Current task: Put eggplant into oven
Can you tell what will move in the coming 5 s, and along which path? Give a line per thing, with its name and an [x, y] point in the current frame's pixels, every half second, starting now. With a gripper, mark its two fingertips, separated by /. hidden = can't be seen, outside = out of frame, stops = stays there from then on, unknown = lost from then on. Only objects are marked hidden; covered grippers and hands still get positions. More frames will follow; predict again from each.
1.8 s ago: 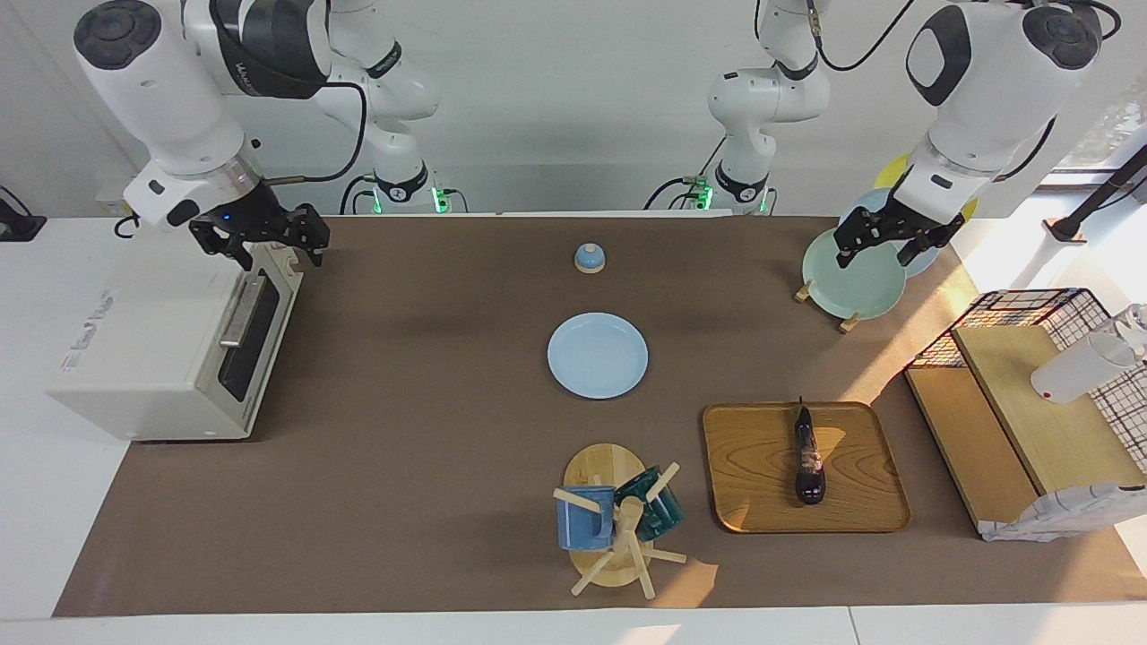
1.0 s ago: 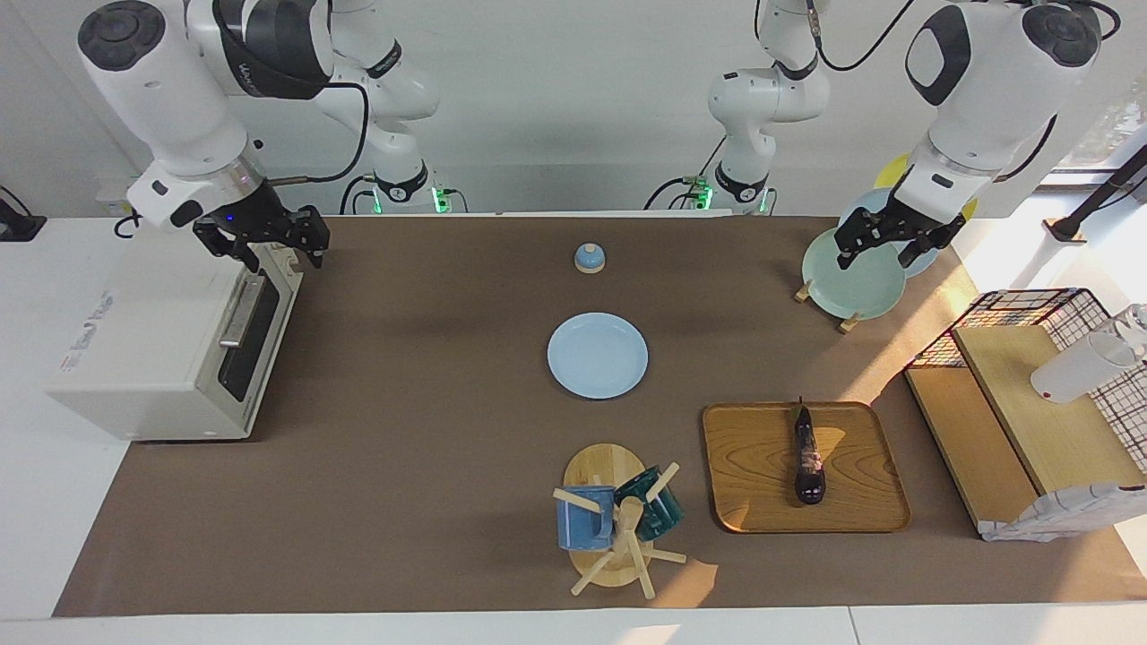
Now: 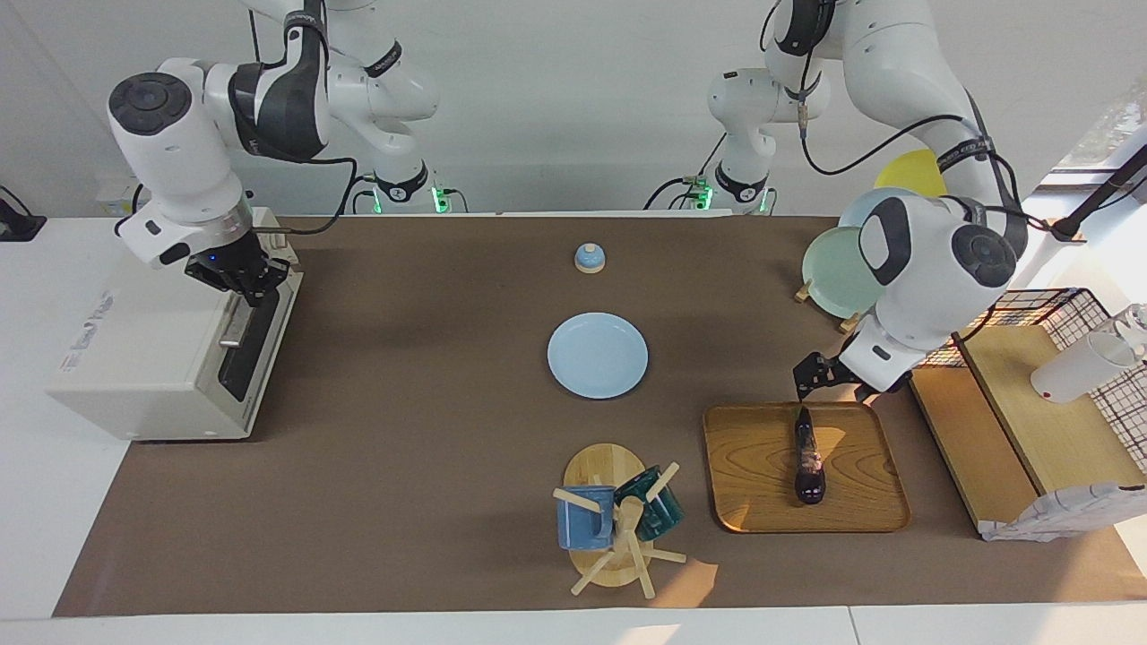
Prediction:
dark purple eggplant: [808, 457] [808, 457] [808, 457] [808, 457] [807, 455] [808, 432] [782, 377] [714, 341] [623, 318] [599, 329] [601, 339]
oven door with glass window: [255, 337] [255, 337] [255, 337] [278, 340] [306, 359] stops
robot's left gripper: [806, 396]/[860, 399] [797, 448]/[851, 457] [787, 452]/[840, 464] [790, 453]/[832, 464] [801, 456]/[820, 460] [801, 413]/[821, 417] [771, 368]/[791, 370] [715, 345]/[734, 345] [600, 321]/[617, 321] [589, 339]/[605, 339] [591, 345]/[625, 344]
robot's right gripper: [255, 303]/[256, 303] [249, 309]/[250, 309] [258, 316]/[259, 316] [312, 332]/[313, 332] [357, 361]/[357, 361] [362, 366]/[363, 366] [369, 361]/[389, 359] [367, 351]/[420, 344] [340, 302]/[400, 295] [332, 307]/[392, 301] [346, 311]/[406, 303]

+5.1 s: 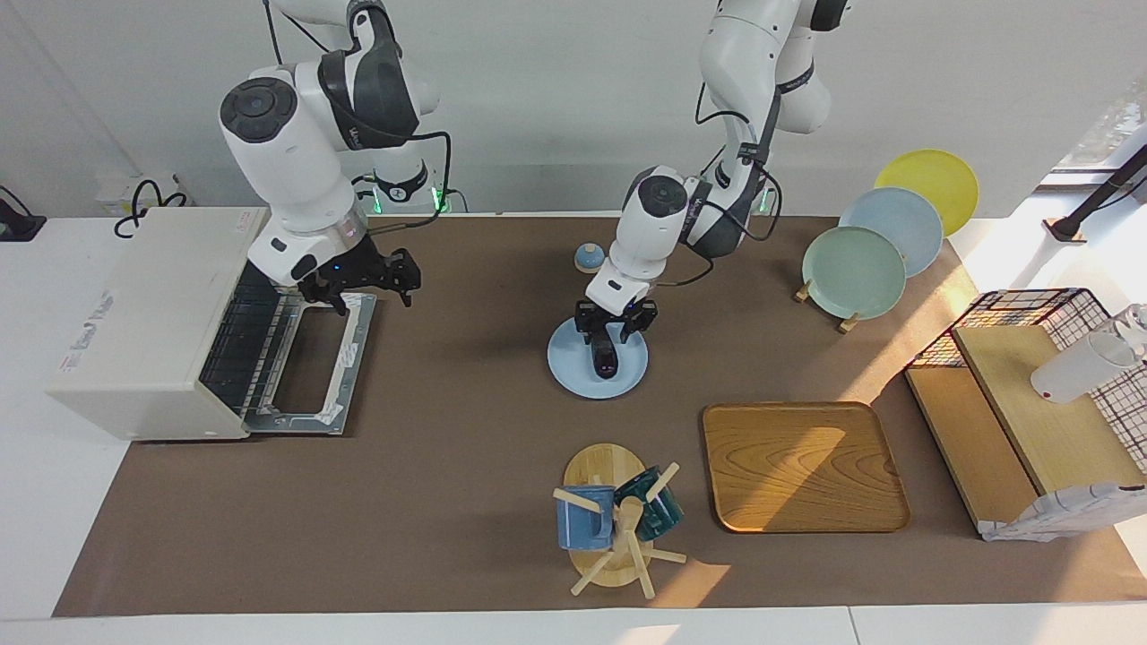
dark purple eggplant: [602, 340] [602, 340] [602, 340] [602, 340] [579, 344] [524, 353] [505, 353] [297, 344] [230, 338] stops
light blue plate: [597, 355] [597, 355] [597, 355] [597, 355] [582, 355] [546, 357] [530, 358] [317, 342] [247, 336] [252, 334] [256, 333]
robot's left gripper: [606, 344]/[651, 342] [737, 337]/[790, 338] [805, 312]/[860, 315] [803, 293]/[858, 296] [808, 270]/[866, 272] [807, 260]/[865, 262] [812, 272]/[871, 273] [815, 274]/[873, 272] [834, 275]/[891, 271] stops
robot's right gripper: [353, 311]/[412, 303] [517, 319]/[572, 312] [634, 347]/[681, 341] [637, 358]/[663, 354] [639, 351]/[641, 351] [578, 349]/[580, 348] [419, 329]/[421, 329] [329, 319]/[330, 319] [305, 323]/[306, 322] [292, 321]/[309, 320] [343, 319]/[356, 316]

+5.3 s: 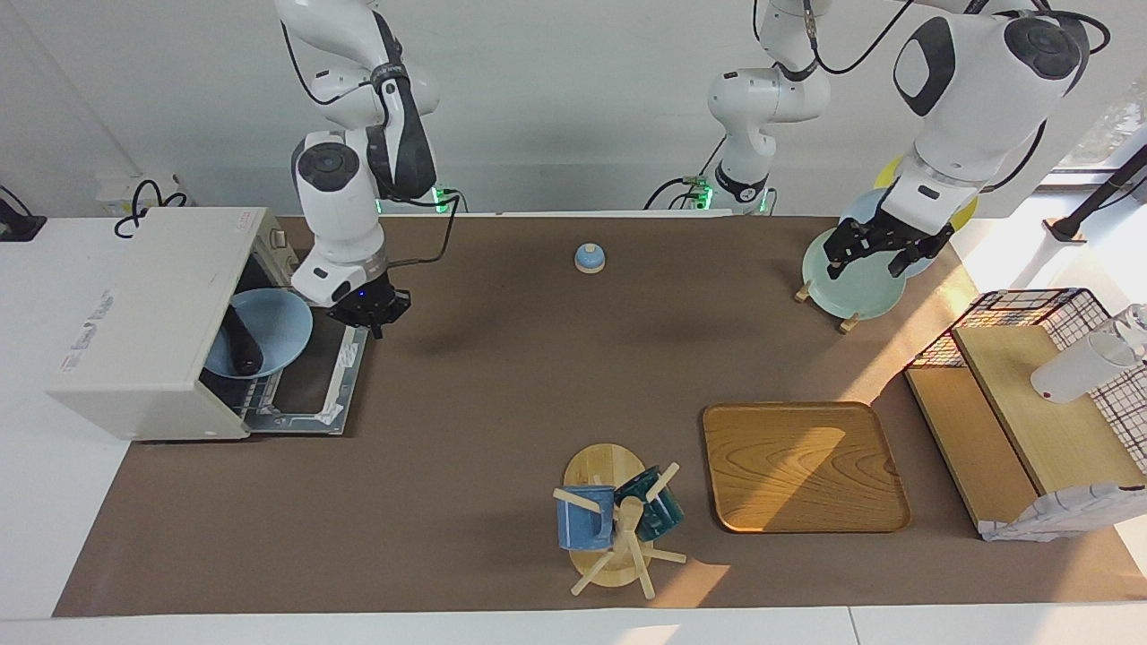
dark purple eggplant: [238, 337] [238, 337] [238, 337] [233, 337] [213, 333] hidden hidden hidden hidden hidden hidden
light blue plate: [256, 333] [256, 333] [256, 333] [251, 331] [227, 328] [209, 328] stops
oven door with glass window: [310, 362] [310, 362] [310, 362] [307, 357] [283, 343] [262, 337] stops
robot's right gripper: [380, 341]/[380, 340] [374, 357]/[375, 357] [373, 357]/[374, 357] [365, 353]/[366, 353] [307, 335]/[307, 335] [256, 312]/[257, 312] [255, 271]/[271, 269] [247, 271]/[301, 264] [254, 273]/[318, 265] stops

